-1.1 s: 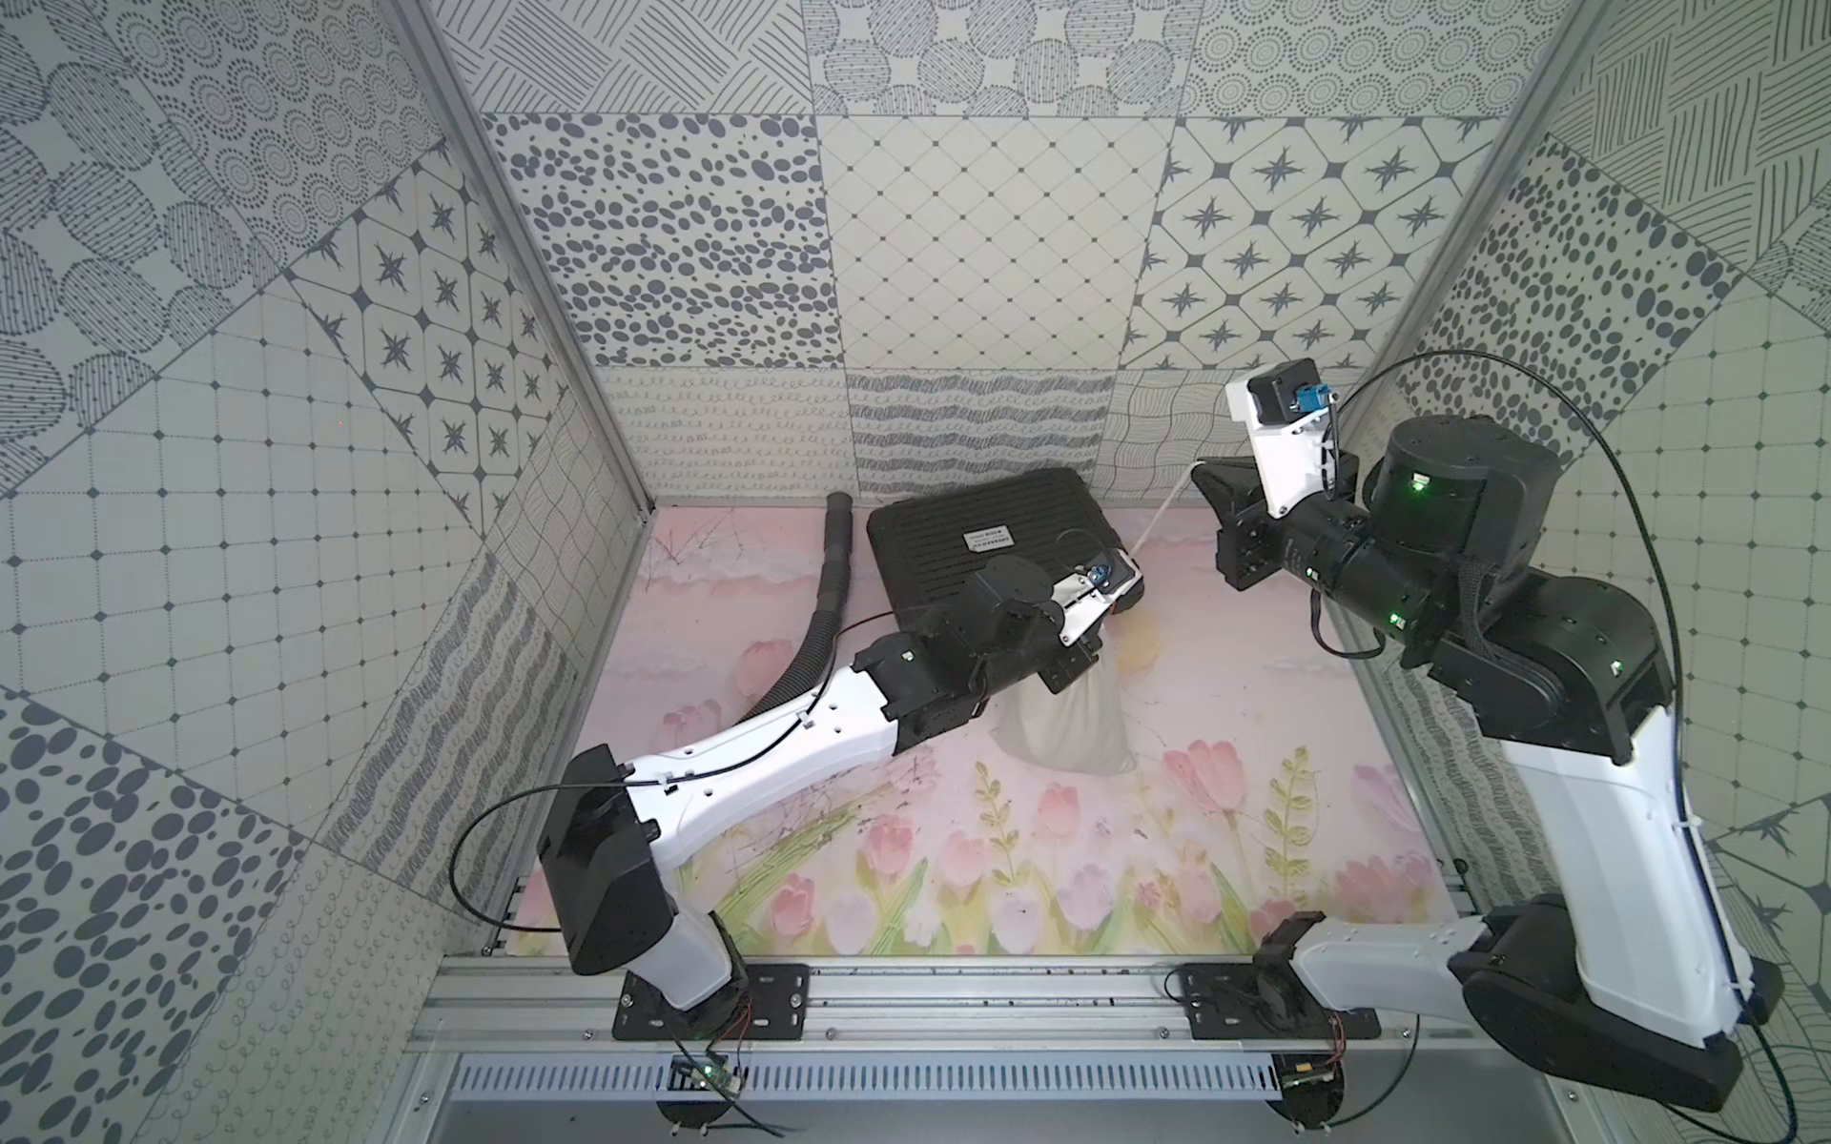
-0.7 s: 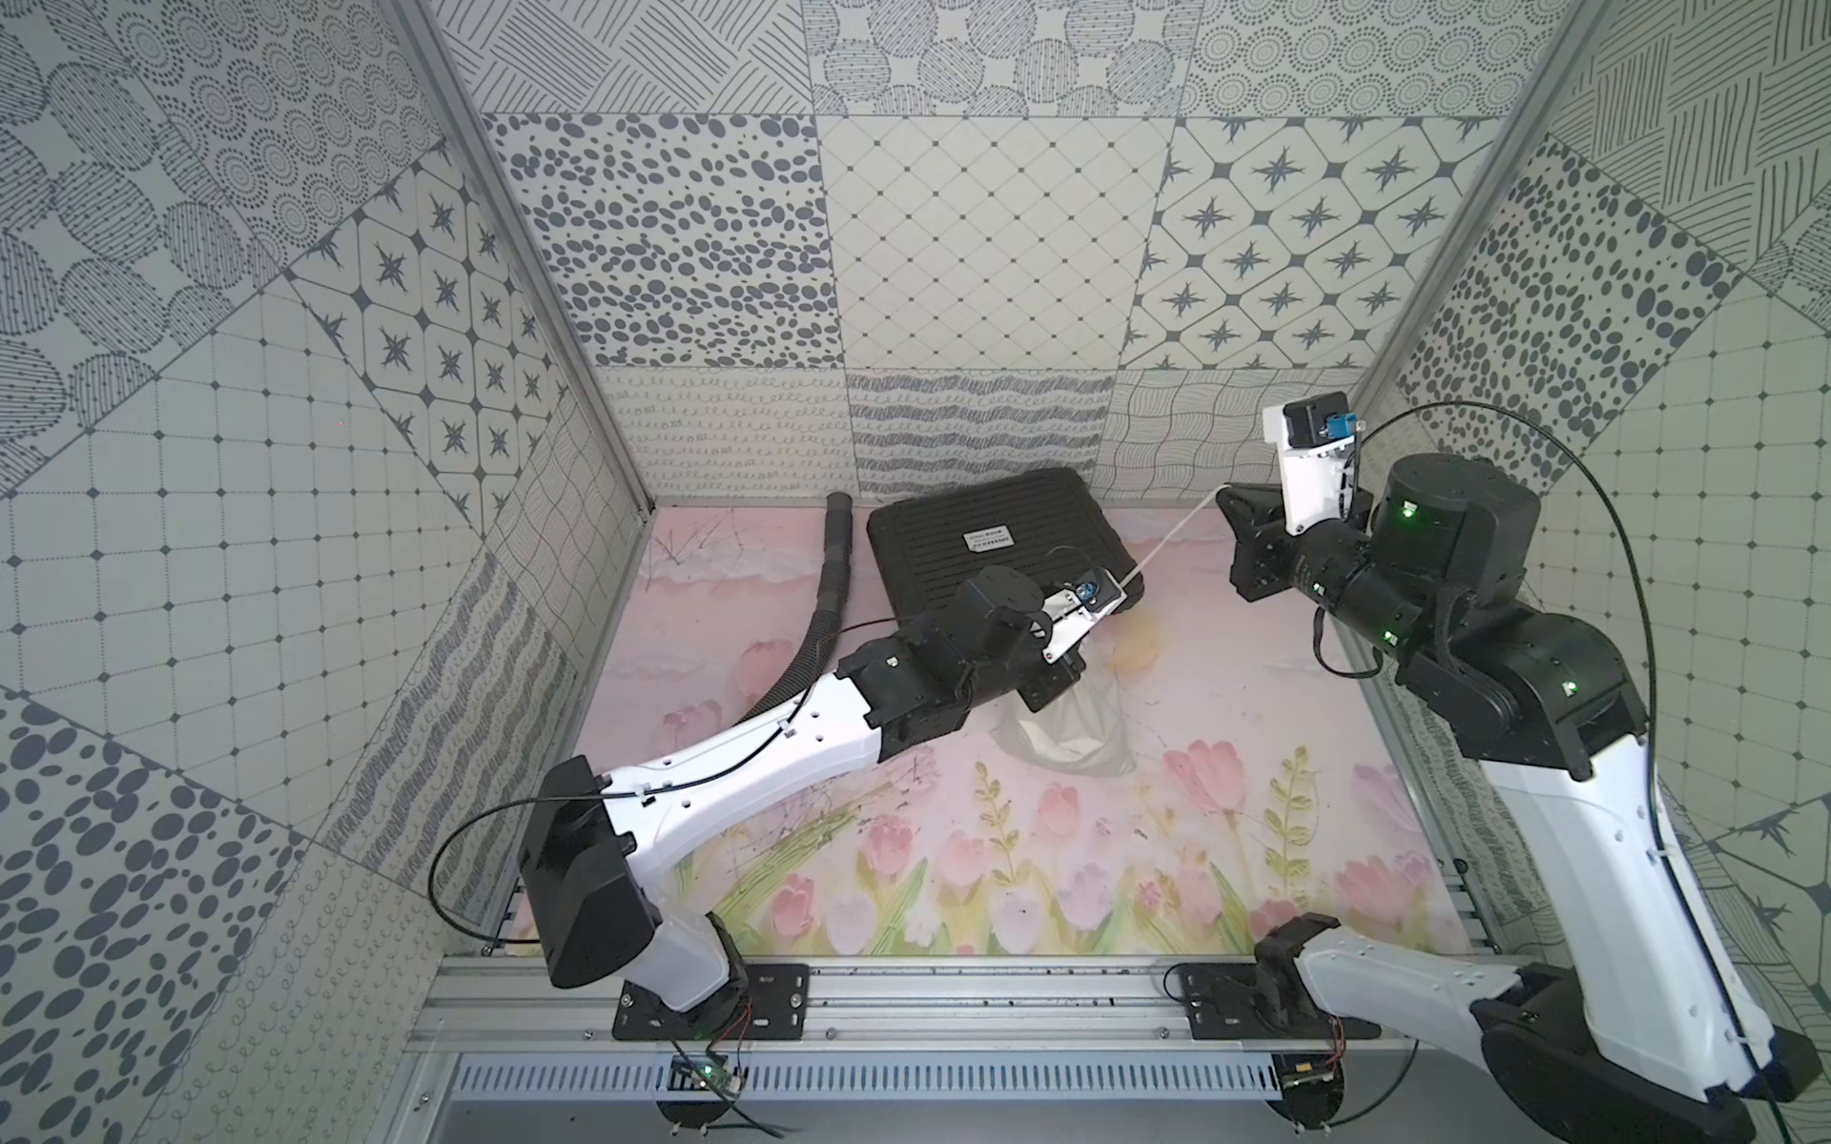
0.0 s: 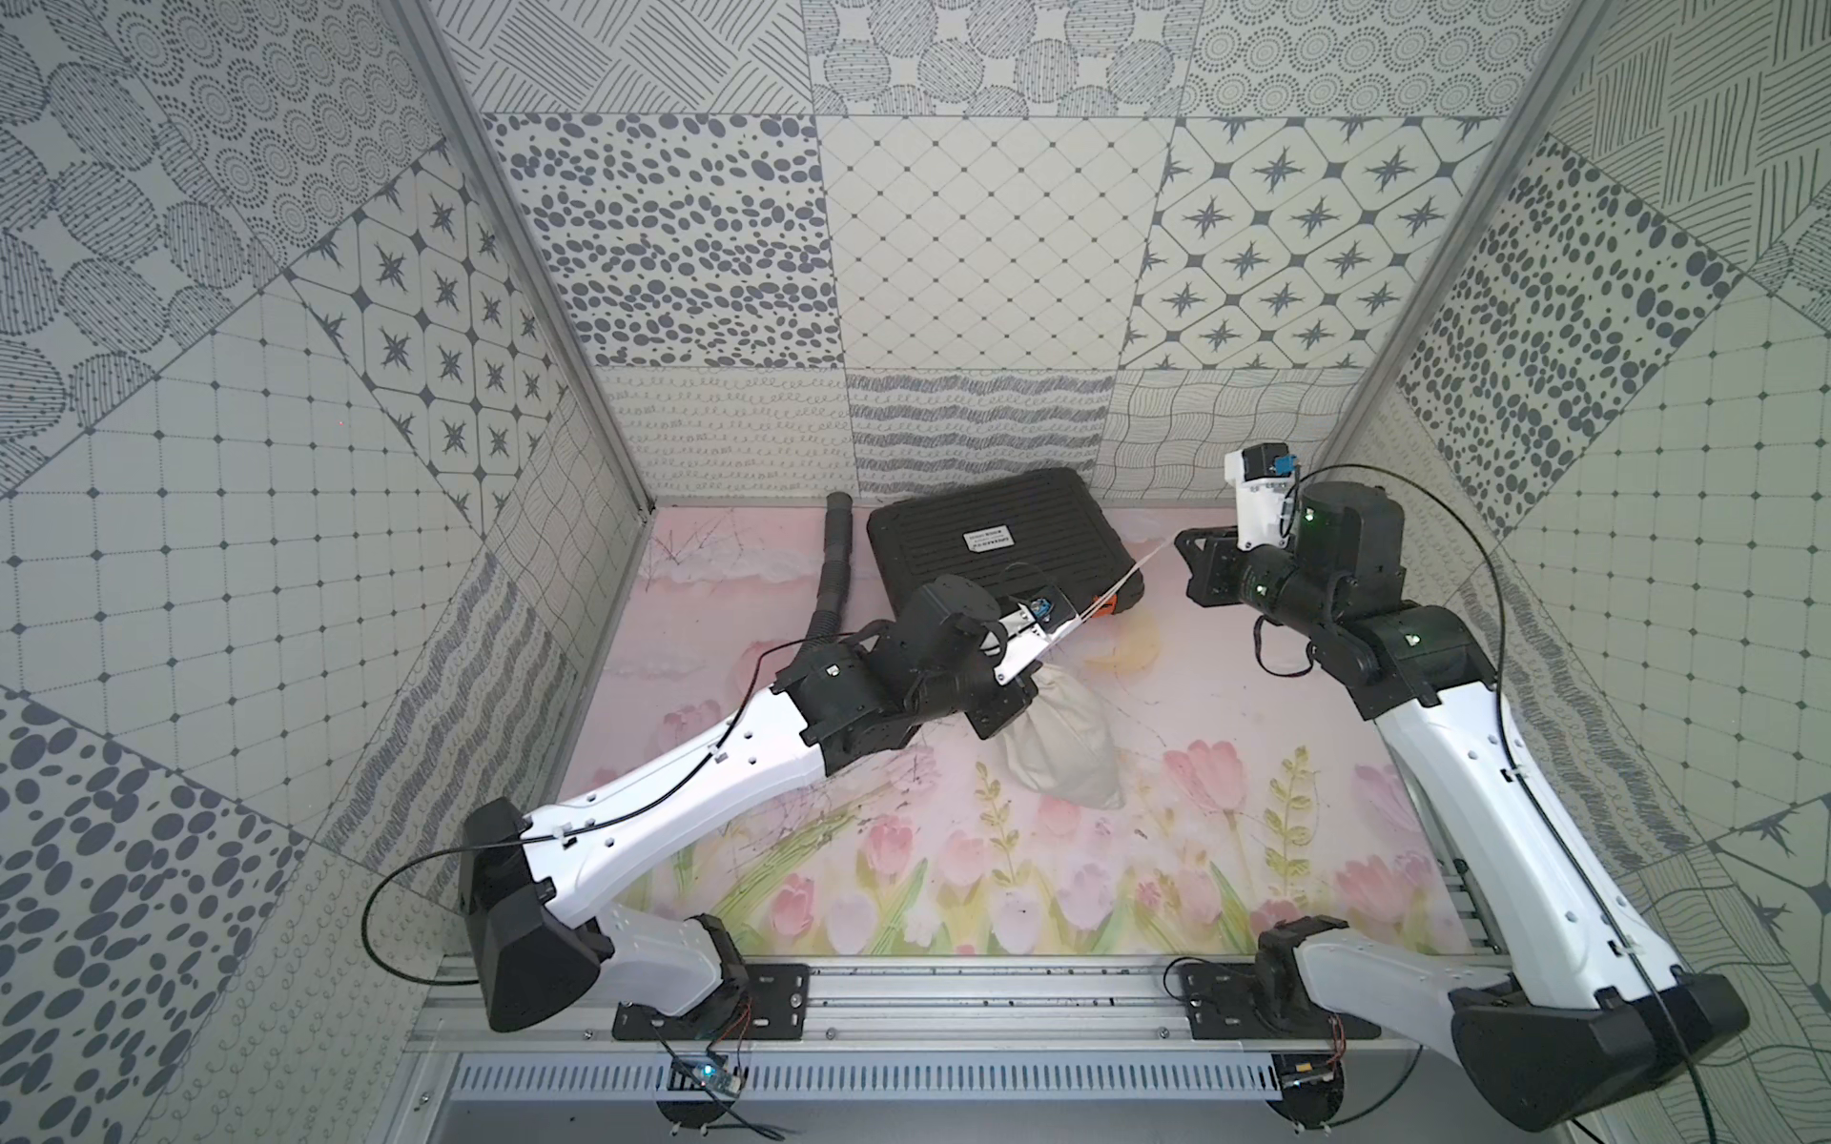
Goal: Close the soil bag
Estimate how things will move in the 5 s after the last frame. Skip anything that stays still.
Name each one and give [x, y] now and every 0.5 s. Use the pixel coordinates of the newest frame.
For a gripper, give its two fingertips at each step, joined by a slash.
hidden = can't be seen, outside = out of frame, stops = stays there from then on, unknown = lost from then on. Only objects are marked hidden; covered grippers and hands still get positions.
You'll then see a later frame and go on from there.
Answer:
white cloth drawstring soil bag: [1059, 732] [1050, 738] [1053, 741] [1053, 741] [1052, 742] [1047, 749] [1043, 738] [1036, 700] [1018, 681] [967, 667] [909, 652]
robot's left gripper: [1033, 660]/[1036, 665] [1033, 654]/[1036, 658] [1041, 649]/[1045, 653] [1041, 652]/[1045, 656] [1036, 656]/[1040, 660] [1024, 642]/[1050, 669] [945, 623]/[1010, 670] [892, 630]/[961, 665] [864, 643]/[936, 673] [830, 658]/[906, 678] [783, 669]/[865, 682]
robot's right gripper: [1180, 538]/[1184, 537] [1101, 627]/[1141, 622] [1108, 686]/[1153, 645] [1026, 719]/[1070, 656] [1011, 684]/[1038, 649] [1025, 671]/[1029, 667] [1029, 669]/[1032, 665] [1025, 615]/[1028, 612] [1000, 604]/[1003, 601] [950, 589]/[953, 585] [864, 581]/[866, 578]

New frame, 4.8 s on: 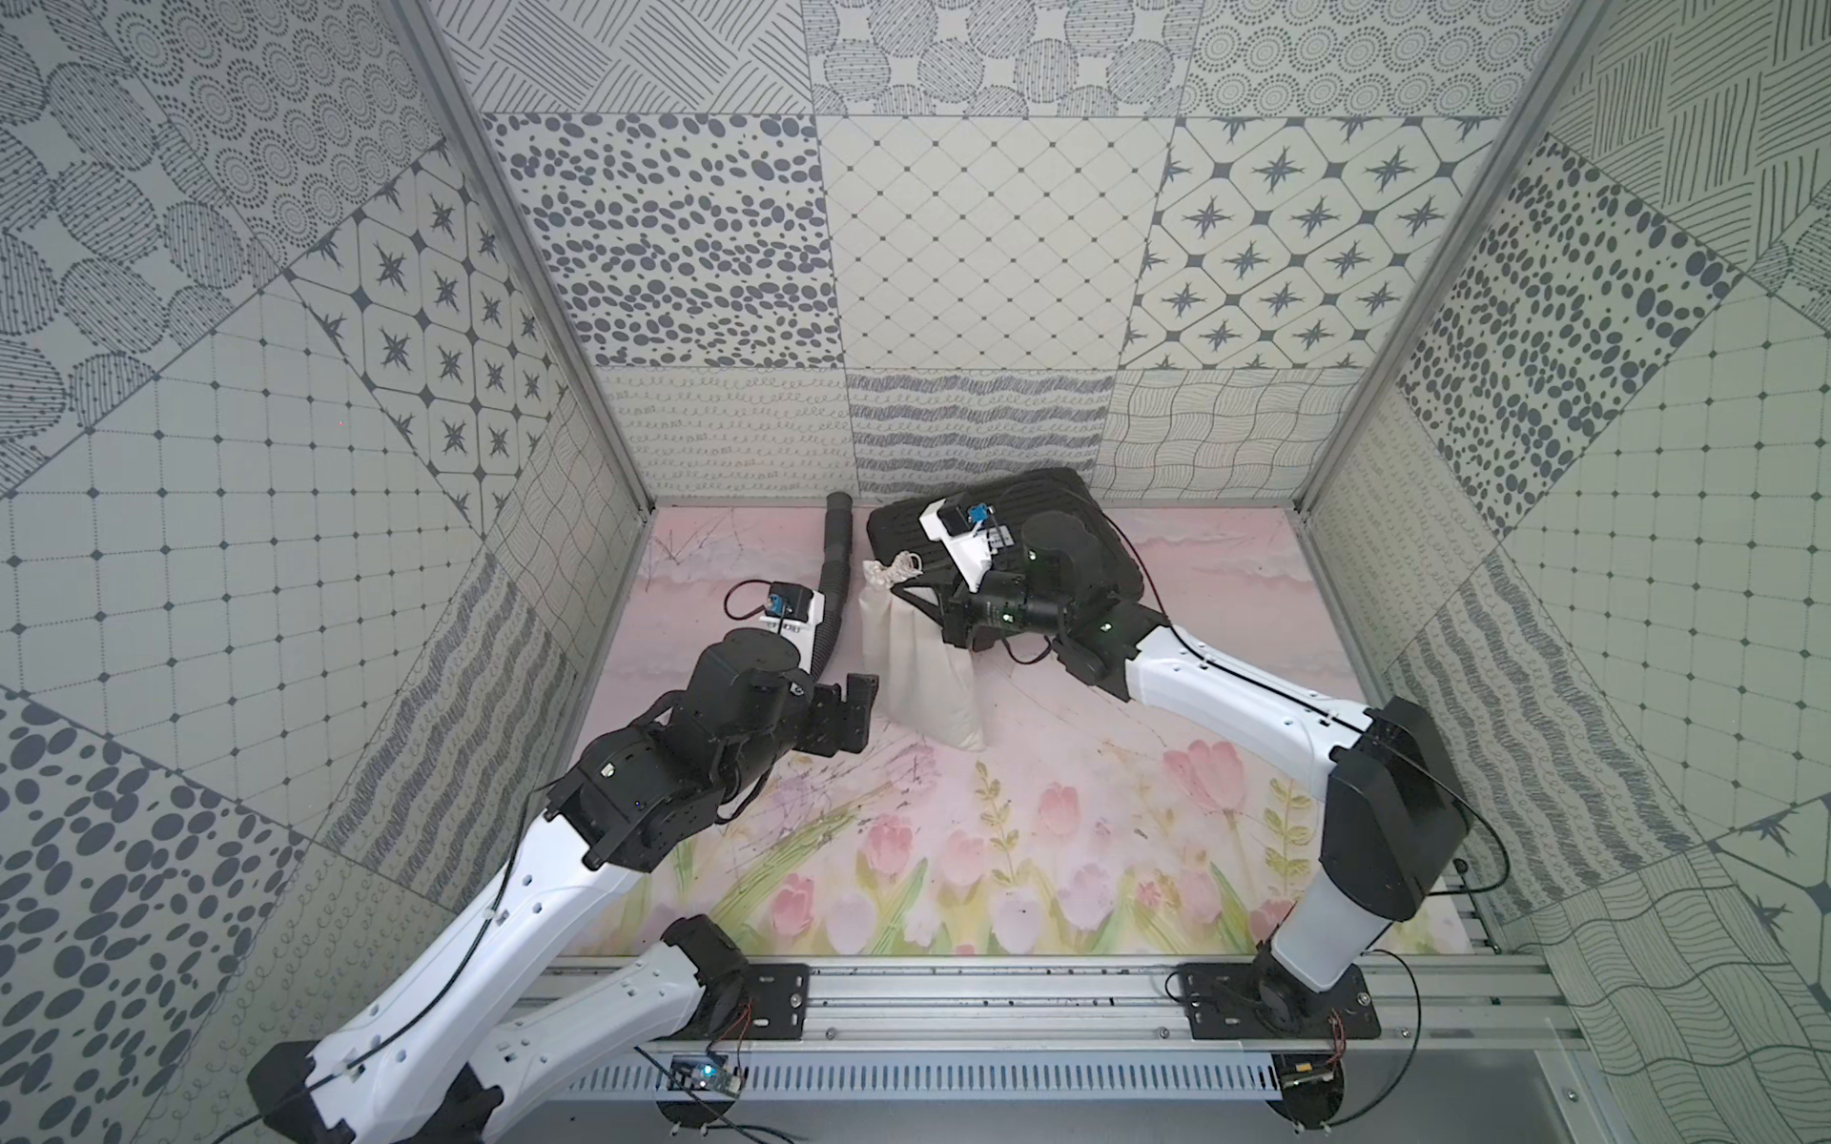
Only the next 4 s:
white cloth drawstring soil bag: [918, 658] [890, 641] [883, 625] [895, 621] stops
robot's left gripper: [794, 667]/[874, 681] [777, 675]/[859, 688] [777, 679]/[859, 691] [789, 675]/[870, 689] [801, 667]/[877, 674] [766, 657]/[836, 645] [744, 688]/[805, 669] [746, 653]/[806, 642] [753, 679]/[812, 673]
robot's right gripper: [891, 586]/[893, 583] [844, 572]/[846, 570] [873, 511]/[908, 497] [946, 544]/[993, 534] [1034, 566]/[1080, 552] [1215, 593]/[1283, 603] [1207, 654]/[1271, 666] [1175, 651]/[1237, 656] [1171, 652]/[1234, 655]

